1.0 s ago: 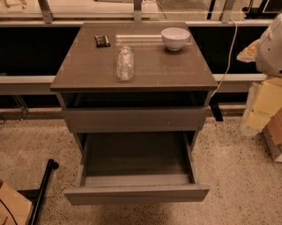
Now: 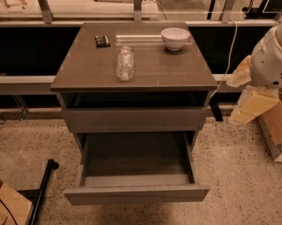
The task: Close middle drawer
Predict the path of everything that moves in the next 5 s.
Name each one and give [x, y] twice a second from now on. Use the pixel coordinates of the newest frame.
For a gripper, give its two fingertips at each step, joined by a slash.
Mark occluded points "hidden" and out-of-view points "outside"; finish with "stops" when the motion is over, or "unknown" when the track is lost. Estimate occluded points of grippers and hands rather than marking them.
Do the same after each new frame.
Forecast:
robot gripper: [228, 83]/[232, 121] [218, 104]/[219, 118] [213, 112]/[214, 119] [208, 125]/[210, 132] [207, 141]/[209, 149] [203, 144]/[205, 153] [197, 162]/[199, 171] [198, 162]/[200, 171] [198, 163]/[200, 171] [197, 171]/[199, 179] [195, 179]/[197, 186]

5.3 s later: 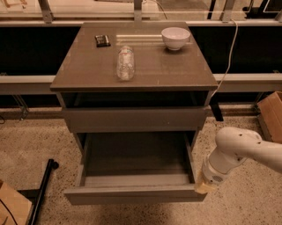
gray wooden drawer: [137, 168] [137, 165] [137, 162] [137, 159] [137, 155] [137, 149] [137, 145] [137, 144] [137, 141] [137, 138] [137, 138]
robot gripper: [194, 184]/[196, 191] [192, 191]/[194, 198] [190, 197]/[192, 204] [187, 198]/[189, 205] [183, 188]/[185, 195] [177, 176]/[179, 182] [175, 170]/[177, 176] [173, 164]/[174, 170] [172, 162]/[173, 167] [171, 162]/[173, 167] [172, 155]/[175, 176]

